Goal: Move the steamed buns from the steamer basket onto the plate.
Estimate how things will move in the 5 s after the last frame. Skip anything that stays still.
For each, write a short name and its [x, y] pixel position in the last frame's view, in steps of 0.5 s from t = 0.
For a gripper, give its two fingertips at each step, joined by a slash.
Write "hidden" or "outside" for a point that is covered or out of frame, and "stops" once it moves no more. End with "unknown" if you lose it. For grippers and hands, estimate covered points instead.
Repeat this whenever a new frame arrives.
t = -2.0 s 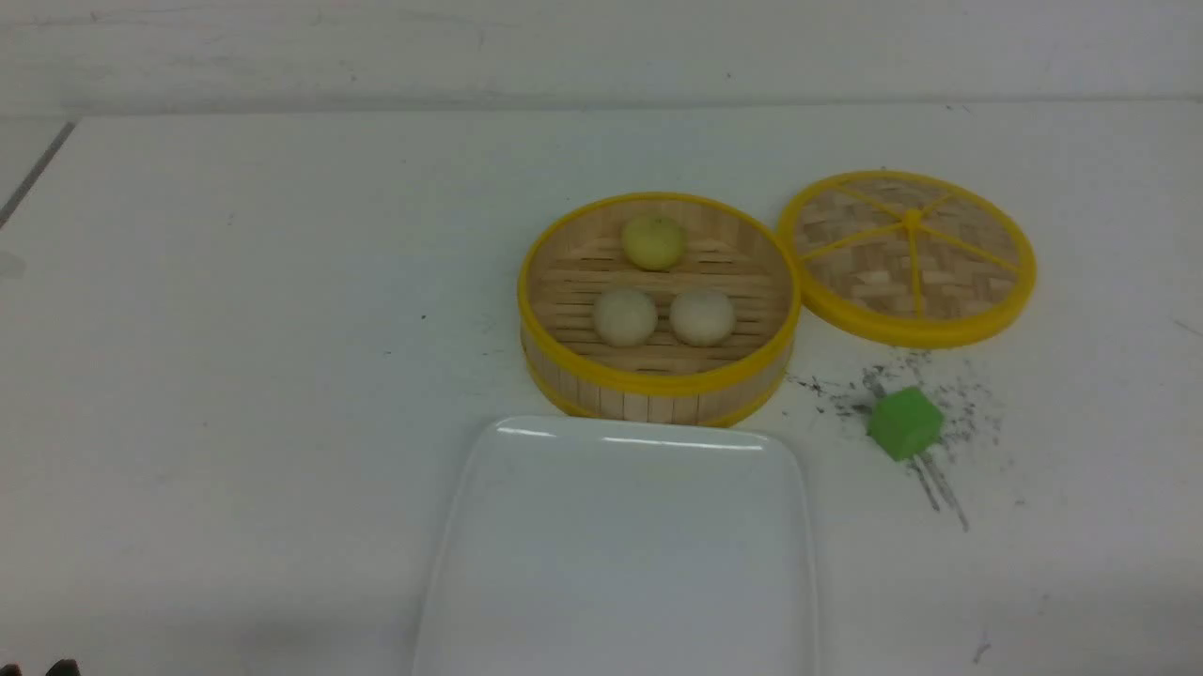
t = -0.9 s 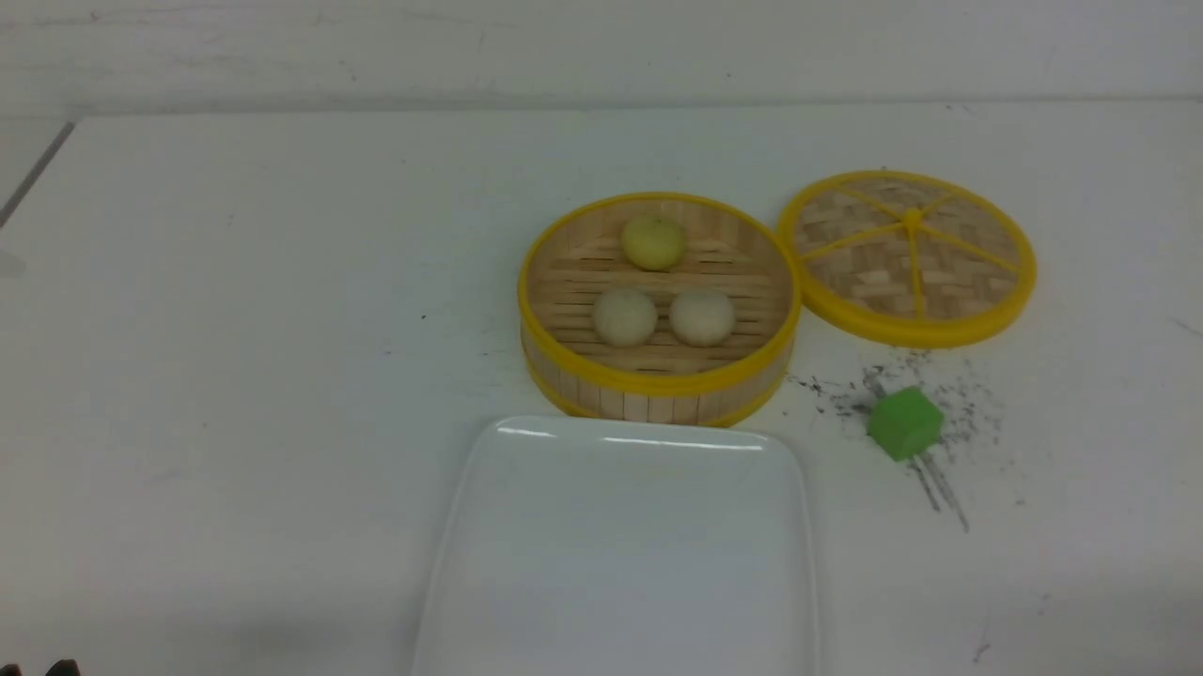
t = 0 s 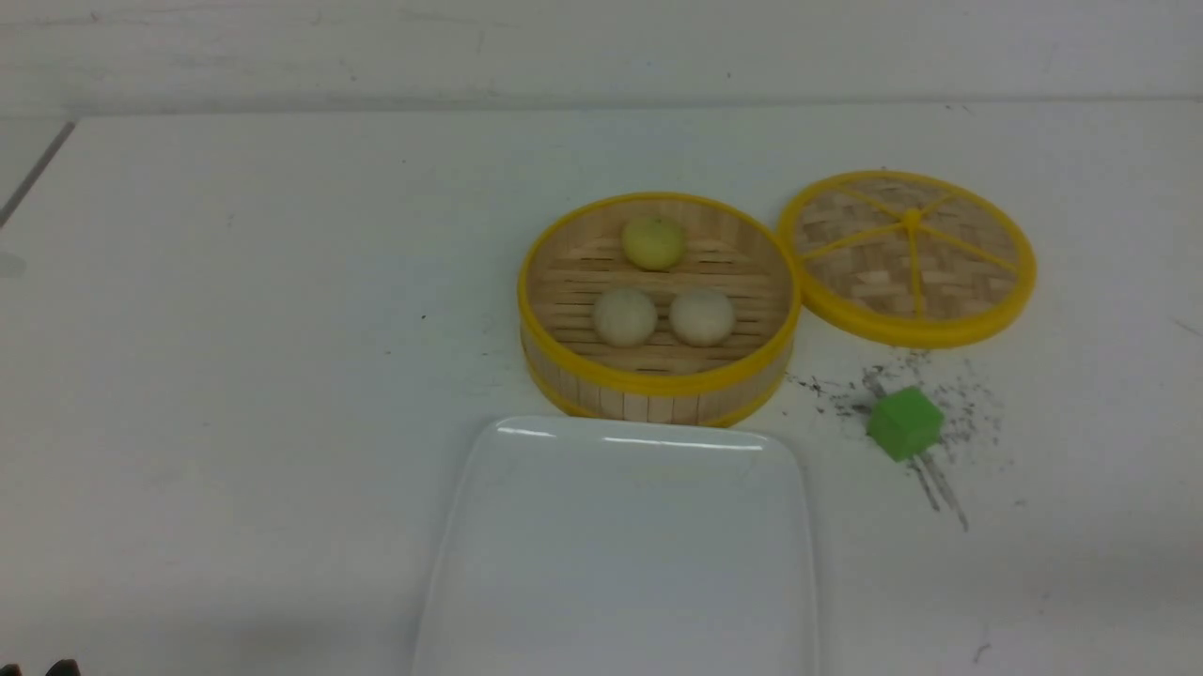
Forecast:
robot's left gripper: outside outside outside outside [41, 617]/[86, 609] [25, 573]/[51, 556] [52, 588]/[78, 571] [122, 634]/[150, 619] [90, 593]/[123, 583] [102, 599]/[136, 591] [107, 602]/[141, 594]
robot's right gripper: outside outside outside outside outside outside outside outside [1184, 284]/outside [937, 112]/[955, 106] [773, 247]/[802, 221]

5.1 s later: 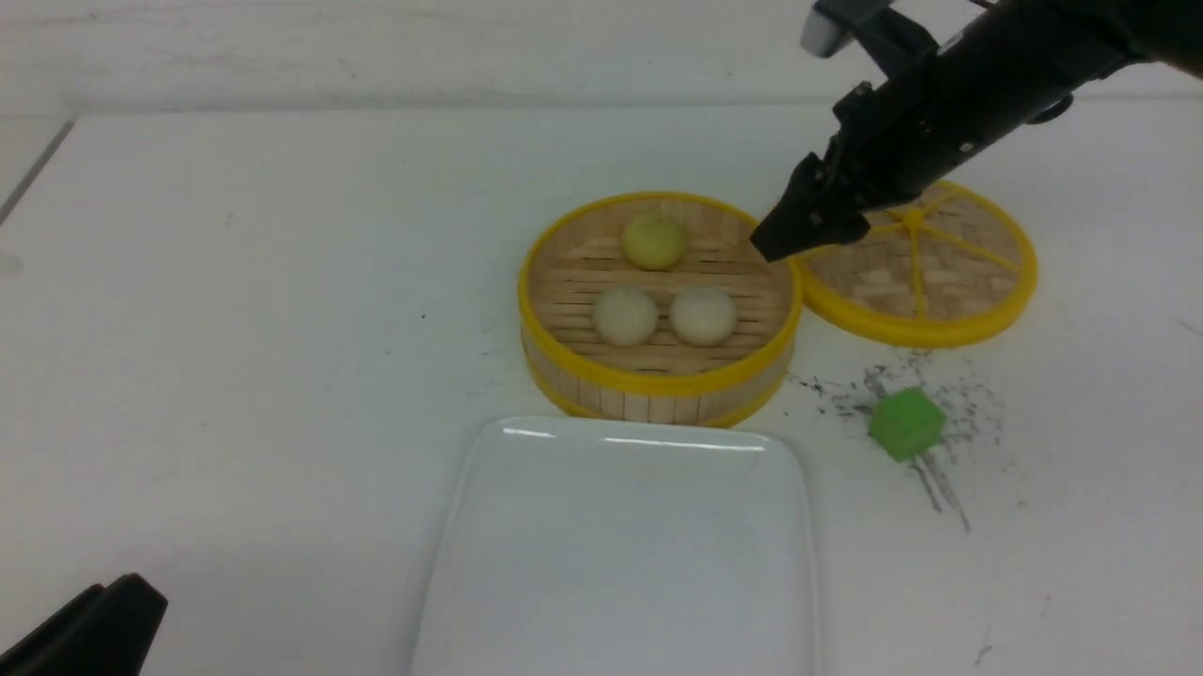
white steamed bun: [703, 315] [703, 315] [703, 315] [708, 281] [732, 268] [774, 424] [787, 589] [766, 620] [757, 648] [717, 669] [713, 674]
robot's right gripper: [762, 244]/[793, 217] [720, 297]/[748, 268] [681, 311]/[707, 279] [701, 300]/[703, 296] [735, 187]/[738, 183] [736, 427]/[739, 423] [764, 557]/[766, 551] [756, 615]/[758, 609] [743, 631]/[747, 621] [715, 638]/[733, 589] [685, 354]/[719, 299]

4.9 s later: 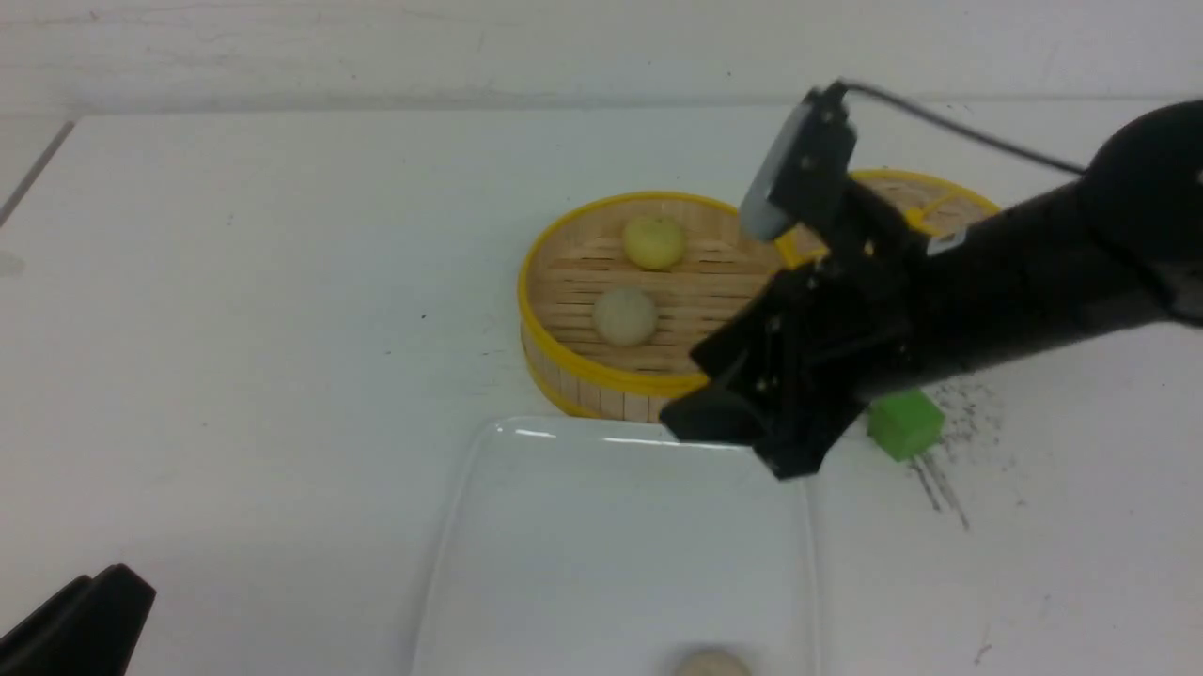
robot's right gripper: [671, 438]/[699, 381] [724, 297]/[760, 248] [713, 292]/[750, 245] [709, 278]/[745, 236] [685, 170]/[725, 136] [751, 167]/[787, 151] [711, 198]/[742, 183] [655, 230]/[683, 209] [653, 194]/[683, 171] [639, 225]/[667, 201] [646, 243]/[665, 226]

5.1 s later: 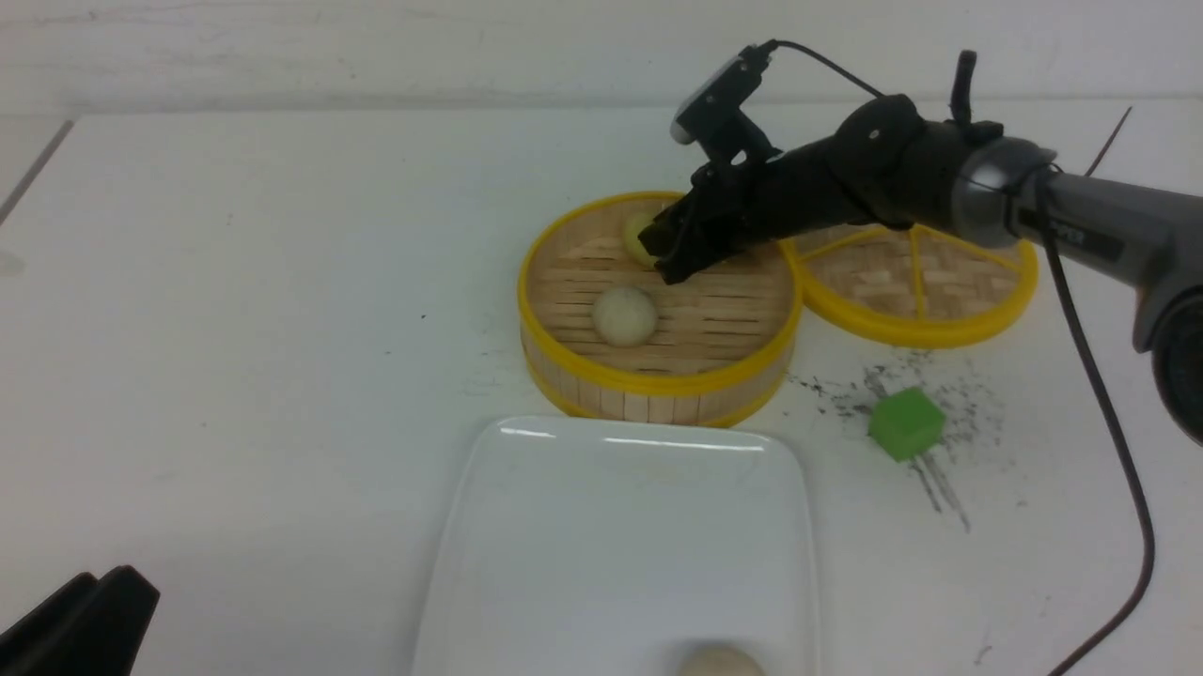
yellow steamed bun: [652, 237] [642, 205] [697, 138] [808, 158] [793, 470] [709, 538] [710, 554] [717, 594] [718, 607] stops
robot's left gripper: [96, 591]/[134, 587] [96, 591]/[134, 587] [96, 591]/[134, 587] [96, 591]/[134, 587] [97, 592]/[135, 587] [98, 594]/[137, 590] [101, 596]/[139, 591] [100, 596]/[139, 591] outside/[50, 455] [234, 247]/[281, 248] [411, 228]/[444, 239]
robot's right gripper: [650, 241]/[662, 229] [649, 191]/[650, 189] [701, 119]/[703, 116] [817, 124]/[819, 121] [790, 459]/[791, 456] [699, 513]/[700, 510] [700, 532]/[701, 528] [696, 555]/[709, 519] [673, 452]/[691, 392] [797, 305]/[816, 208] [890, 370]/[910, 274]

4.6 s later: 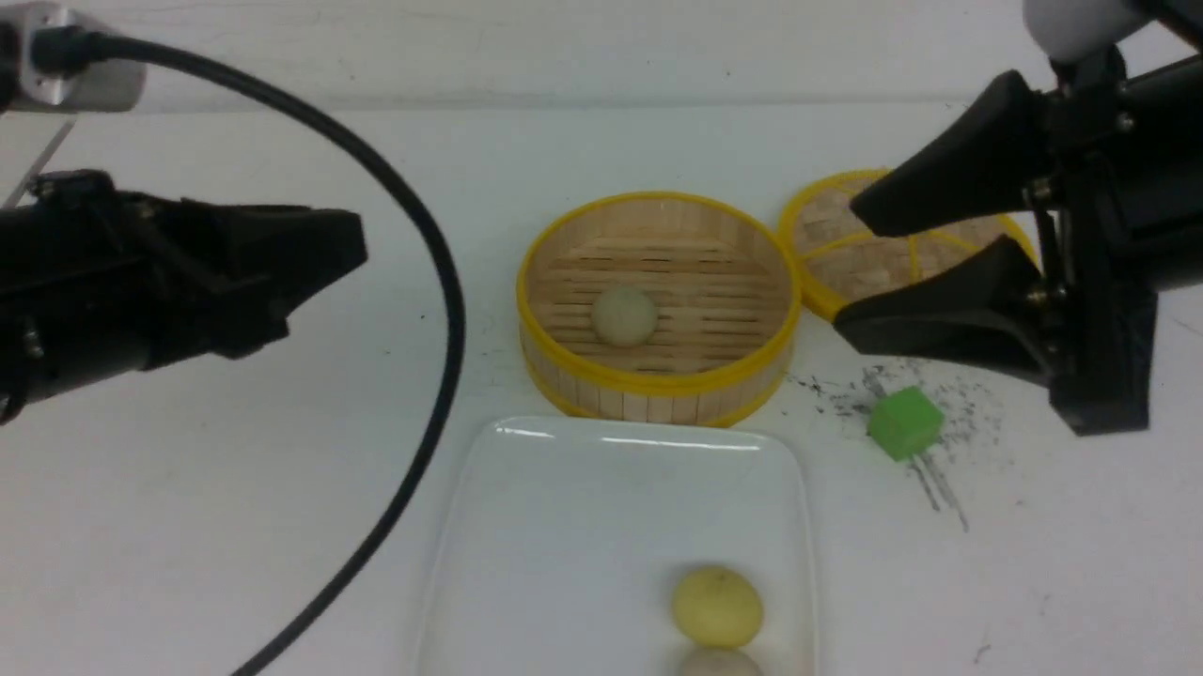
white steamed bun: [624, 315] [624, 315] [624, 315] [624, 315] [624, 315] [624, 315] hidden hidden hidden [458, 284] [462, 479]
robot's left gripper: [318, 226]/[360, 235] [426, 250]/[458, 260] [529, 214]/[564, 228] [573, 258]/[602, 268] [601, 273]/[627, 284] [645, 286]/[671, 305] [628, 276]/[654, 295] [636, 300]/[638, 302] [638, 156]/[641, 157] [467, 241]/[470, 243] [475, 416]/[478, 418]
robot's right gripper: [851, 320]/[870, 219] [897, 383]/[914, 286] [1000, 420]/[1011, 308] [1026, 441]/[1034, 326] [1027, 442]/[1035, 327] [1028, 442]/[1035, 327] [1029, 445]/[1036, 329] [1029, 445]/[1036, 330] [1032, 453]/[1037, 337] [1022, 458]/[1026, 342] [1021, 461]/[1024, 350]

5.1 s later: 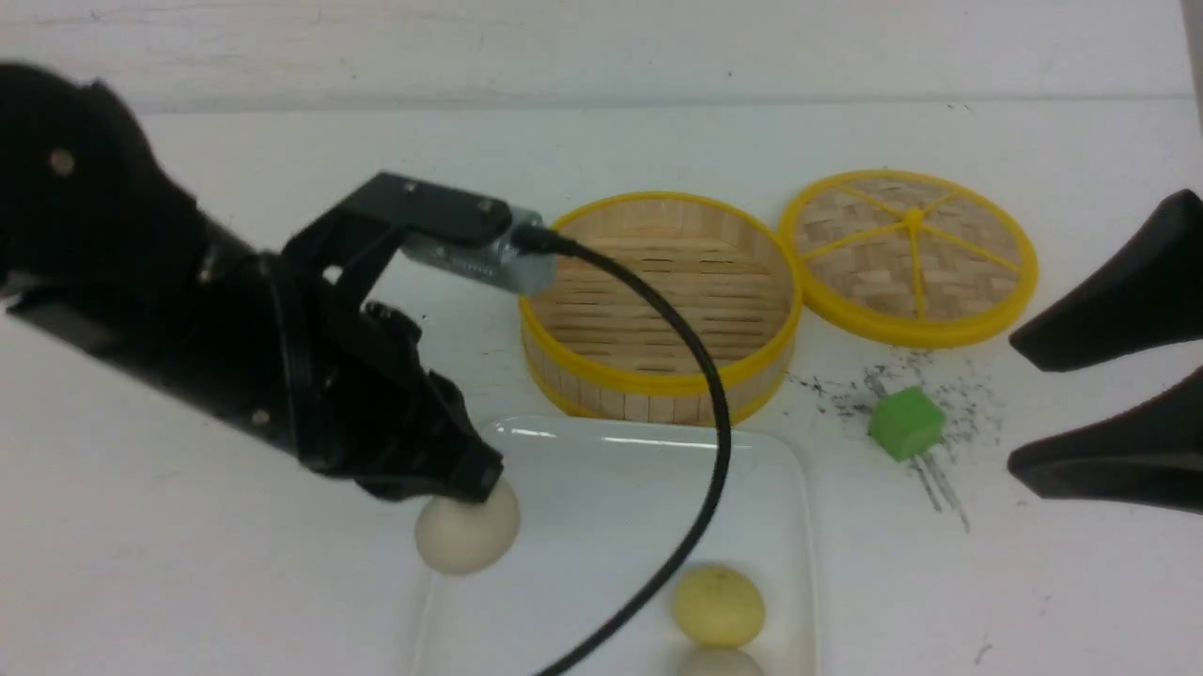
white steamed bun: [466, 524] [551, 573] [552, 615] [552, 657] hidden hidden hidden hidden hidden hidden hidden
robot's left gripper: [483, 470]/[485, 472] [555, 535]/[557, 537] [573, 561]/[575, 562] [557, 621]/[563, 626] [531, 567]/[582, 599] [545, 108]/[612, 139] outside outside outside outside outside
robot's right gripper: [1021, 461]/[1024, 351] [1018, 462]/[1020, 352] [1017, 465]/[1019, 355] [1017, 465]/[1019, 355] [1017, 466]/[1019, 355] [997, 224]/[1040, 115] outside outside outside outside outside

